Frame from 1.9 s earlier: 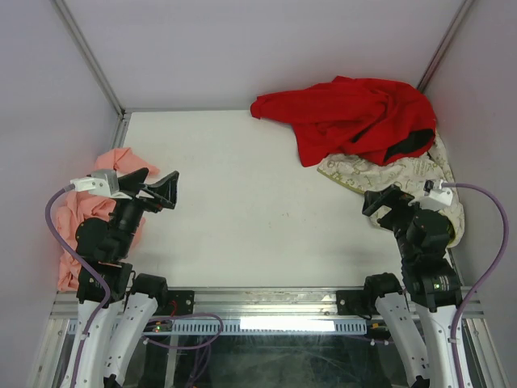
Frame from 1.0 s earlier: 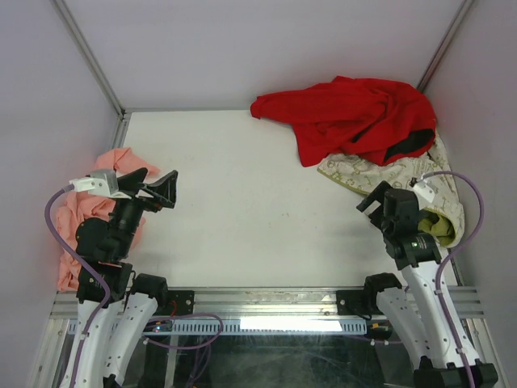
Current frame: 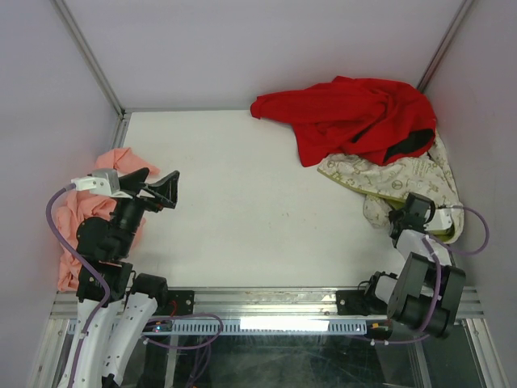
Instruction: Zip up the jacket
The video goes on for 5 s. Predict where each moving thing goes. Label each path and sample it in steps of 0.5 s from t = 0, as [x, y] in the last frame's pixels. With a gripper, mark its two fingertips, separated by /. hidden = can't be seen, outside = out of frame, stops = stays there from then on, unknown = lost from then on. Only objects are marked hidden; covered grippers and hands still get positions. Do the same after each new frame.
cream printed jacket with green lining: [408, 188] [387, 184] [350, 187] [317, 204] [305, 206] [305, 205] [300, 206] [289, 207] [271, 208] [260, 207] [258, 206]
robot's left gripper: [147, 167]/[176, 169] [149, 167]/[179, 170] [169, 169]/[194, 175] [191, 184]/[211, 185] [223, 218]/[239, 212] [222, 234]/[239, 221] [219, 219]/[224, 215] [214, 139]/[214, 139] [226, 105]/[227, 104] [192, 137]/[211, 131] [208, 212]/[228, 205]
robot's right gripper: [395, 216]/[395, 216] [351, 207]/[351, 207] [255, 192]/[255, 192] [221, 187]/[235, 184] [309, 164]/[332, 166] [323, 179]/[340, 184] [319, 191]/[319, 191] [293, 203]/[293, 203] [233, 224]/[236, 221] [239, 221]/[255, 209] [301, 196]/[324, 195]

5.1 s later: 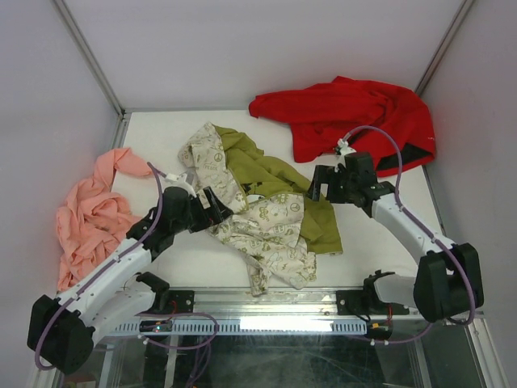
cream printed jacket with green lining: [258, 206] [258, 205] [253, 186] [247, 186] [244, 185] [244, 184] [244, 184] [244, 184] [244, 184] [244, 184] [247, 181]
robot's left gripper: [211, 219]/[231, 211] [215, 223]/[223, 219] [206, 161]/[208, 160] [199, 159]/[218, 157] [249, 179]/[272, 185] [252, 186]/[270, 192] [251, 185]/[265, 189] [259, 181]/[270, 184] [262, 181]/[271, 183] [259, 182]/[260, 182] [251, 226]/[255, 227]
robot's right gripper: [307, 195]/[330, 196] [309, 205]/[325, 208] [306, 208]/[306, 208] [295, 212]/[295, 212] [297, 215]/[297, 215] [298, 214]/[298, 214] [298, 214]/[298, 214] [297, 215]/[297, 215] [297, 215]/[297, 215] [298, 215]/[298, 215] [303, 189]/[303, 189]

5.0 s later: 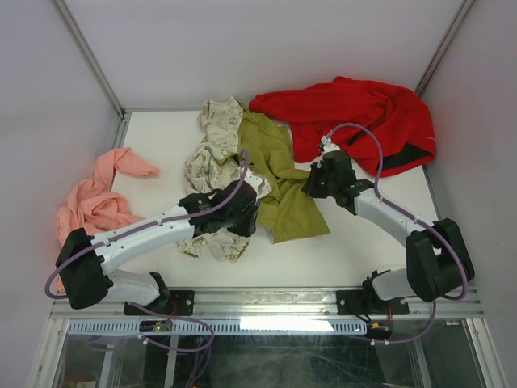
cream printed jacket with green lining: [247, 181] [247, 181] [247, 181] [255, 179] [253, 182] [243, 188] [243, 190] [243, 190] [243, 190] [238, 192] [237, 191]
robot's left gripper: [249, 227]/[254, 229] [224, 199]/[244, 203] [227, 197]/[229, 198] [220, 225]/[221, 226] [226, 253]/[233, 256] [219, 215]/[232, 216] [241, 180]/[261, 181] [265, 157]/[288, 163] [267, 162]/[287, 174] [218, 149]/[232, 151] [201, 147]/[214, 143]
robot's right gripper: [304, 189]/[304, 189] [304, 193]/[304, 193] [305, 192]/[305, 192] [323, 167]/[323, 167] [304, 167]/[304, 167] [250, 222]/[260, 216] [289, 206]/[305, 203] [297, 217]/[313, 217] [304, 219]/[304, 219] stops

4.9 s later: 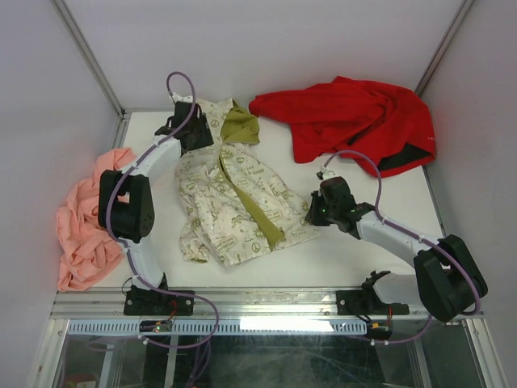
cream printed jacket with green lining: [237, 191] [238, 192] [238, 191] [237, 192] [237, 192] [237, 192] [236, 192] [236, 186] [239, 176] stops
robot's left gripper: [199, 144]/[211, 141] [221, 140]/[243, 140] [238, 140]/[257, 152] [211, 110]/[225, 115] [195, 127]/[212, 125] [220, 161]/[242, 158] [211, 222]/[230, 217] [202, 211]/[218, 202] [207, 196]/[224, 190] [230, 216]/[248, 214] [223, 233]/[240, 230]
robot's right gripper: [307, 218]/[307, 218] [308, 218]/[308, 218] [308, 218]/[308, 218] [311, 220]/[311, 220] [312, 220]/[313, 220] [299, 217]/[307, 216] [277, 214]/[287, 212] [292, 210]/[305, 211] [300, 218]/[315, 218] [274, 226]/[289, 224] [263, 234]/[277, 232]

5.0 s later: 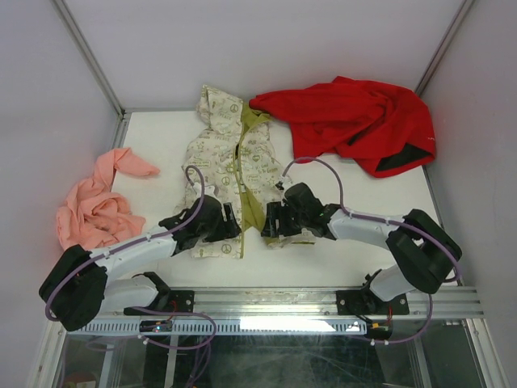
robot's left gripper: [222, 234]/[240, 230] [218, 232]/[236, 227] [224, 228]/[239, 224] [241, 227]/[250, 226] [248, 231]/[253, 231] [255, 233]/[256, 233] [262, 223]/[263, 223] [264, 221]/[264, 221] [257, 218]/[262, 218] [256, 223]/[258, 223] [253, 233]/[256, 233]
robot's right gripper: [262, 234]/[276, 232] [237, 242]/[249, 238] [254, 231]/[267, 227] [279, 235]/[291, 232] [280, 231]/[292, 229] [281, 227]/[294, 226] [268, 231]/[280, 226] [261, 233]/[267, 229] [261, 228]/[261, 228] [260, 226]/[260, 226] [262, 221]/[262, 221]

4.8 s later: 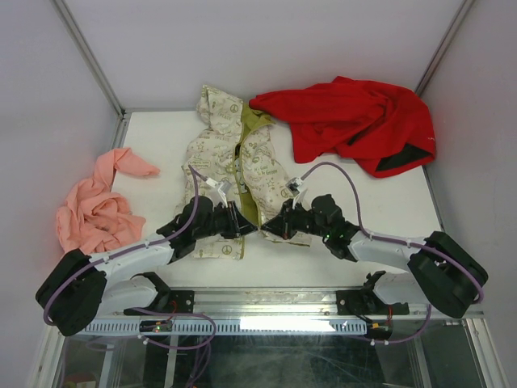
robot's left gripper: [255, 228]/[257, 228] [250, 232]/[257, 231] [257, 227]/[262, 226] [262, 223]/[263, 223] [261, 226]/[261, 226] [250, 232]/[253, 231] [231, 242]/[244, 241] [226, 248]/[241, 249] [231, 251]/[238, 251] [237, 244]/[237, 244] [246, 221]/[247, 221]
robot's right gripper: [262, 226]/[262, 226] [264, 219]/[264, 219] [264, 217]/[264, 217] [264, 217]/[264, 217] [266, 217]/[266, 217] [271, 214]/[271, 214] [275, 217]/[275, 217] [278, 218]/[278, 218] stops

